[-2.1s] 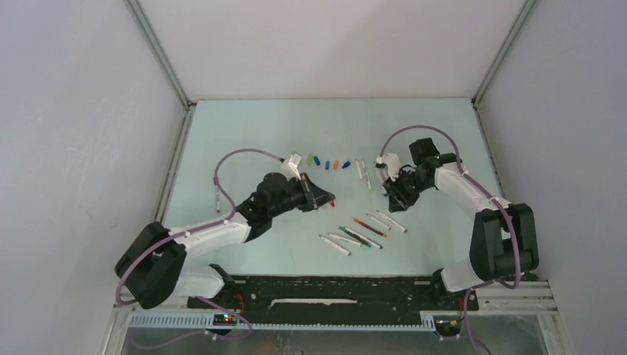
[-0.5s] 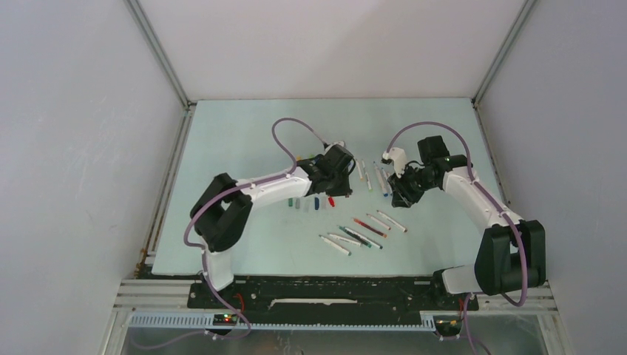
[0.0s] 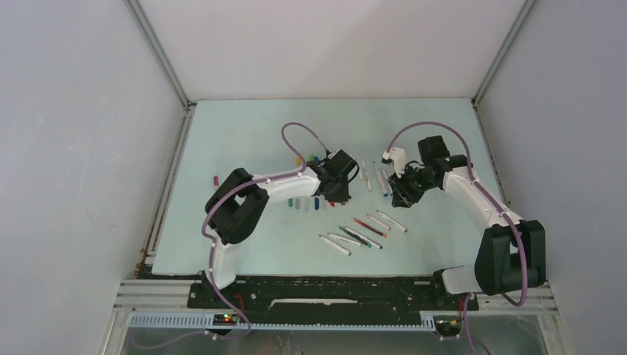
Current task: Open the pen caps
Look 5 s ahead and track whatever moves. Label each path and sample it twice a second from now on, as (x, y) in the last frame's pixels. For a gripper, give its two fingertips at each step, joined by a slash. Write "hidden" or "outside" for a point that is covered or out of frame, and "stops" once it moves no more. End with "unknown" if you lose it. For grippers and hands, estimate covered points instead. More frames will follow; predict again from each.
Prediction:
magenta pen cap: (216, 180) (216, 180) (216, 180) hidden hidden hidden hidden hidden hidden (239, 177) (293, 170)
white marker with magenta tip: (218, 198) (218, 198) (218, 198) hidden (218, 198) (218, 198) (218, 198) (220, 197) (223, 198) (239, 198) (298, 193)
robot's left gripper: (343, 201)/(346, 200) (341, 200)/(345, 200) (305, 170)/(317, 171) (218, 176)/(242, 166) (205, 190)/(226, 178) (210, 195)/(223, 187) (214, 190)/(218, 188) (217, 191)/(224, 188) (222, 192)/(223, 192) (232, 190)/(232, 190) (301, 181)/(301, 181)
robot's right gripper: (393, 204)/(397, 199) (393, 204)/(397, 199) (393, 204)/(397, 199) (393, 204)/(396, 199) (392, 204)/(396, 199) (392, 204)/(396, 199) (393, 204)/(396, 199) (392, 204)/(396, 199) (392, 203)/(396, 198) (387, 204)/(390, 199) (375, 206)/(376, 196)

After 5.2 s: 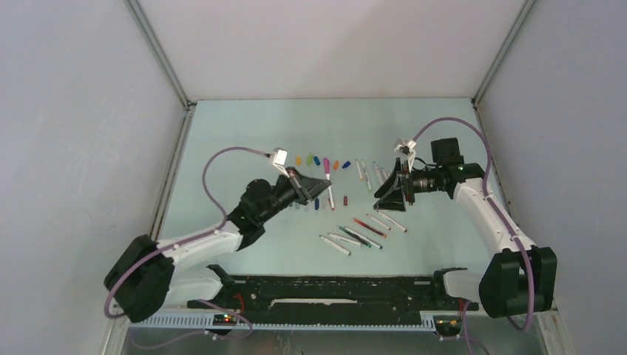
magenta pen cap: (326, 165) (364, 154) (372, 156) (381, 155) (382, 161) (371, 173) (371, 175) (370, 176) hidden hidden (285, 132)
white marker with magenta tip: (330, 190) (368, 182) (376, 183) (383, 183) (384, 187) (376, 197) (376, 198) (376, 198) (378, 196) (381, 195) (389, 195)
robot's left gripper: (330, 181)/(330, 181) (368, 172)/(368, 172) (376, 173)/(376, 173) (355, 162)/(367, 167) (327, 155)/(340, 164) (362, 166)/(372, 174) (376, 166)/(376, 167) (377, 167)/(380, 170) (378, 170)/(378, 170) (308, 69)/(308, 69) (292, 154)/(292, 154)
robot's right gripper: (373, 205)/(374, 196) (372, 200)/(371, 192) (371, 194)/(370, 192) (378, 192)/(378, 192) (377, 198)/(377, 197) (372, 207)/(372, 207) (371, 208)/(371, 208) (372, 207)/(372, 207) (372, 206)/(372, 206) (364, 216)/(364, 216) (395, 205)/(395, 205)

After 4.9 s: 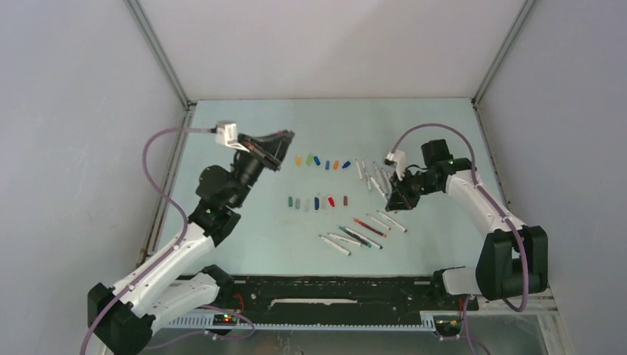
magenta pen cap: (285, 132) hidden hidden hidden hidden hidden hidden (358, 202) (363, 203) stops
white marker with magenta tip: (383, 194) (402, 201) (408, 216) stops
robot's left gripper: (291, 131)/(291, 131) (293, 178)/(293, 178) (295, 182)/(296, 182) (309, 189)/(310, 189) (339, 195)/(339, 195) (356, 197)/(356, 197) (360, 199)/(364, 199) (355, 201)/(362, 200) (303, 158)/(329, 161) (204, 147)/(233, 143) (196, 154)/(226, 150)
robot's right gripper: (387, 207)/(387, 207) (409, 212)/(410, 212) (415, 227)/(415, 227) (414, 232)/(417, 229) (411, 228)/(416, 223) (410, 223)/(416, 218) (410, 222)/(415, 217) (410, 222)/(415, 216) (425, 198)/(445, 184) (461, 151)/(505, 143) (462, 159)/(506, 156)

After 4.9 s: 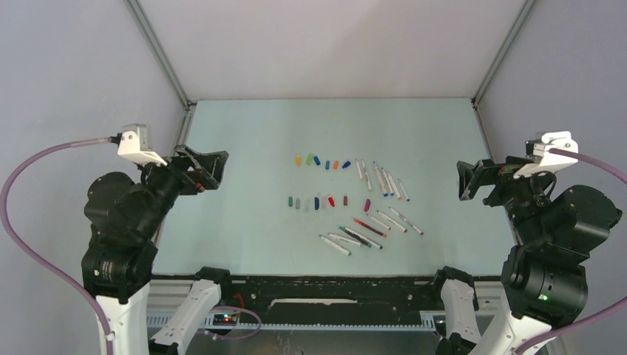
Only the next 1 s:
robot's left gripper: (196, 153)/(226, 149) (191, 159)/(222, 154) (184, 162)/(217, 158)
robot's right gripper: (462, 159)/(506, 154) (462, 153)/(502, 151) (457, 151)/(493, 153)

